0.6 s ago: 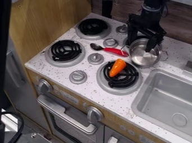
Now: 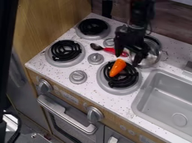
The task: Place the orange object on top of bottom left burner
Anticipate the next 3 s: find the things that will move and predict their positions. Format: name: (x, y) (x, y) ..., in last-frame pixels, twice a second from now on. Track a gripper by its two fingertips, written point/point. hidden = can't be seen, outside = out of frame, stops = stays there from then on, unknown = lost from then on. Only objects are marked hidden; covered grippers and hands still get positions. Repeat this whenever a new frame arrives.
orange toy carrot: (118, 67) (120, 69) (121, 71) (106, 62) (81, 47) (76, 49) (71, 51)
black robot gripper: (117, 56)/(134, 66) (117, 64)/(131, 71) (116, 73)/(128, 76) (100, 64)/(113, 68) (76, 50)/(88, 53) (69, 52)/(83, 55) (63, 54)/(78, 58)

